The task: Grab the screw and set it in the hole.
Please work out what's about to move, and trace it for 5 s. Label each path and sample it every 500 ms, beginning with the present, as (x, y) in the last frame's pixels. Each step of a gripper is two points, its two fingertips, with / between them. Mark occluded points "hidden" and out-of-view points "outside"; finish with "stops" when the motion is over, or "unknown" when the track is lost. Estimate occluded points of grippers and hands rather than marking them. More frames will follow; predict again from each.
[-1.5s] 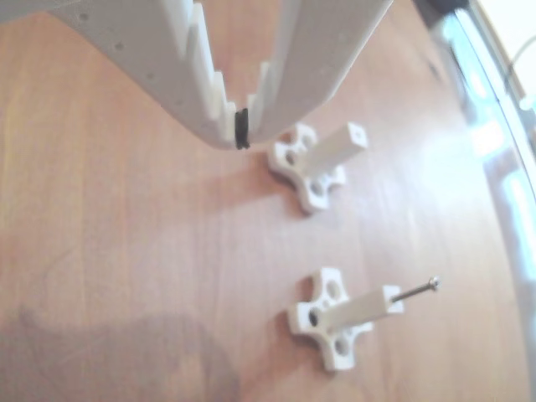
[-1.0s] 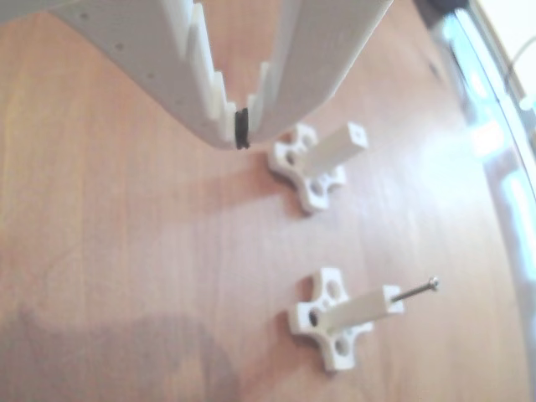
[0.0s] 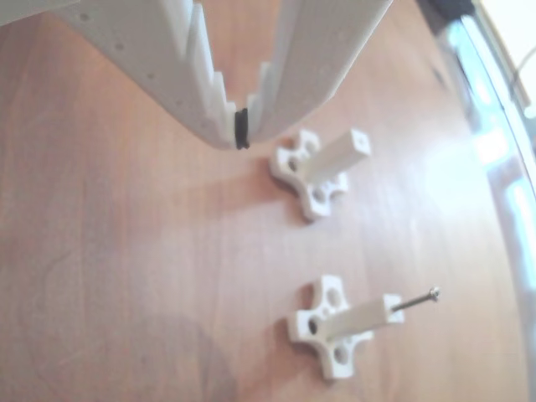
silver screw: (418, 300) (405, 304) (392, 309) (428, 292) (418, 245) (296, 224) (302, 193) (292, 190) (292, 180) (289, 169) (284, 158)
white two-finger gripper: (239, 144)/(246, 143) (239, 146)/(246, 145) (239, 147)/(246, 146) (239, 153)/(246, 152) (240, 172)/(247, 171) (240, 152)/(246, 152) (241, 150)/(271, 149) (241, 150)/(302, 151) (242, 148)/(334, 149) (242, 148)/(341, 149) (241, 147)/(341, 149)

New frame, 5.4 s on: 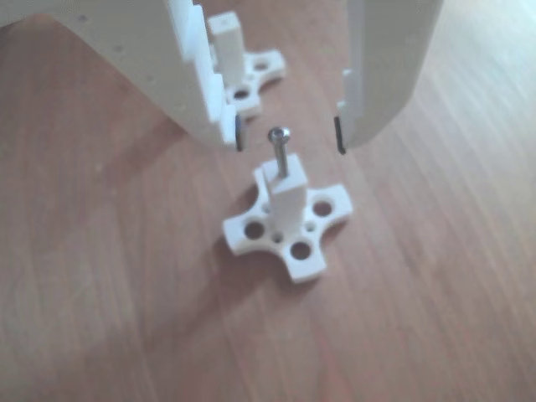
silver screw: (281, 150) (275, 144) (269, 139) (266, 135) (264, 132) (258, 135) (257, 139) (257, 141) (255, 134) (253, 129) (253, 129)
white two-finger gripper: (241, 147)/(341, 148) (241, 147)/(341, 148) (241, 147)/(341, 148) (241, 147)/(341, 149) (241, 147)/(341, 149) (241, 148)/(341, 150) (241, 148)/(332, 150) (241, 148)/(326, 150) (241, 147)/(319, 149) (241, 147)/(301, 148) (241, 147)/(278, 148)

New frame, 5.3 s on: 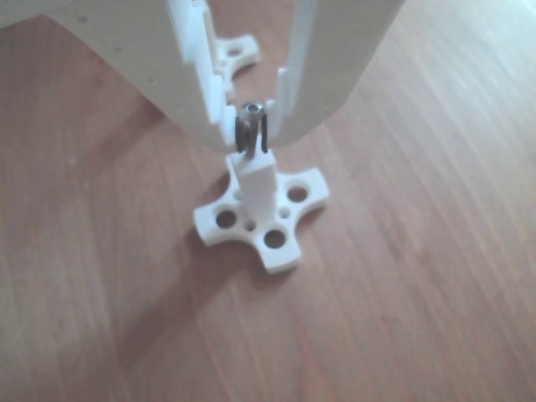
white two-finger gripper: (240, 147)/(264, 147) (241, 147)/(259, 147) (241, 147)/(254, 147) stops

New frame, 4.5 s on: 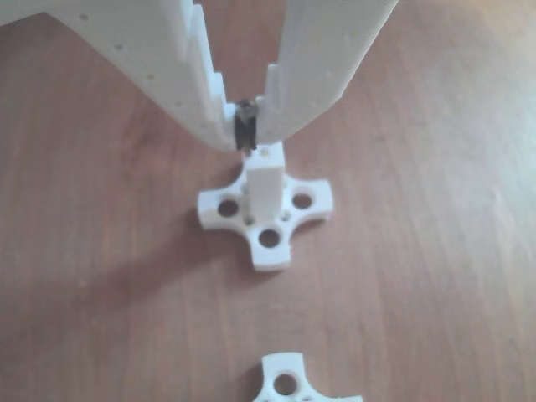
silver screw: (246, 126) (247, 126) (247, 126) (247, 126) (247, 126) (246, 126) (246, 126) (246, 126) (247, 126) (260, 121) (264, 117)
white two-finger gripper: (241, 145)/(253, 144) (241, 145)/(253, 144) (241, 145)/(253, 145) (241, 146)/(253, 145) (241, 145)/(253, 144) (241, 145)/(253, 144) (241, 145)/(253, 144) (241, 145)/(253, 144) (241, 145)/(255, 144) (241, 145)/(282, 145) (241, 145)/(306, 147)

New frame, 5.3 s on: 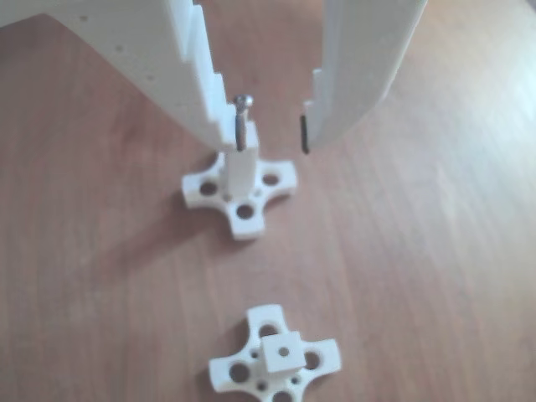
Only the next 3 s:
silver screw: (242, 115) (317, 124) (450, 79) (414, 105) (385, 125) (374, 132) (374, 132)
white two-finger gripper: (241, 146)/(305, 147) (239, 145)/(246, 144) stops

